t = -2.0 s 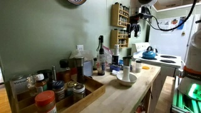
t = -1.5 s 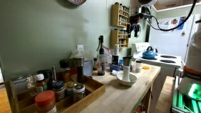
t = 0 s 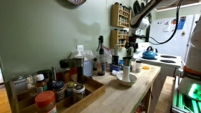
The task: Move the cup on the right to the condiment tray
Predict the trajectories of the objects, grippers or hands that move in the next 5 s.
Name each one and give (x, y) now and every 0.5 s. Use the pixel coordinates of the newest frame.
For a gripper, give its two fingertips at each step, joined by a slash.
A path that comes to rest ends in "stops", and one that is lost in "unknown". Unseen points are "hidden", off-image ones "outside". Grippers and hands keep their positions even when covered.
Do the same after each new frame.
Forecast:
blue cup with white insert: (125, 67) (125, 67) (125, 67) (125, 67) (126, 66) (126, 63) (127, 60) (124, 55) (121, 51) (118, 46) (117, 45)
gripper: (134, 53)/(128, 53) (133, 59)/(127, 58) (132, 59)/(125, 59) (131, 63)/(125, 63) (130, 65)/(128, 66) (129, 64)/(128, 64) (131, 60)/(130, 60) (128, 54)/(127, 54) (125, 51)/(125, 51) (120, 48)/(120, 47) (118, 47)/(117, 47)

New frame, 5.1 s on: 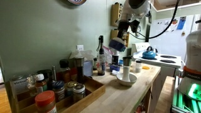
blue cup with white insert: (117, 45) (113, 48) (108, 56) (106, 61) (103, 68) (98, 73) (94, 76) (94, 79) (93, 82) stops
gripper: (118, 47)/(117, 47) (113, 48)/(113, 48) (109, 54)/(109, 54) (107, 56)/(107, 56) (104, 61)/(104, 62) (96, 67)/(96, 68) (96, 70)/(96, 70) (95, 73)/(95, 74) (96, 75)/(96, 76) (97, 73)/(95, 78) (97, 66)/(93, 72)

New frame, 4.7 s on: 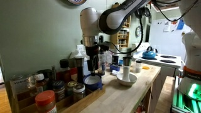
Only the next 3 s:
gripper: (97, 69)/(94, 75) (96, 69)/(94, 74) (95, 73)/(95, 74) (95, 77)/(95, 77) (95, 77)/(95, 77) (97, 82)/(97, 82) (96, 84)/(96, 84)

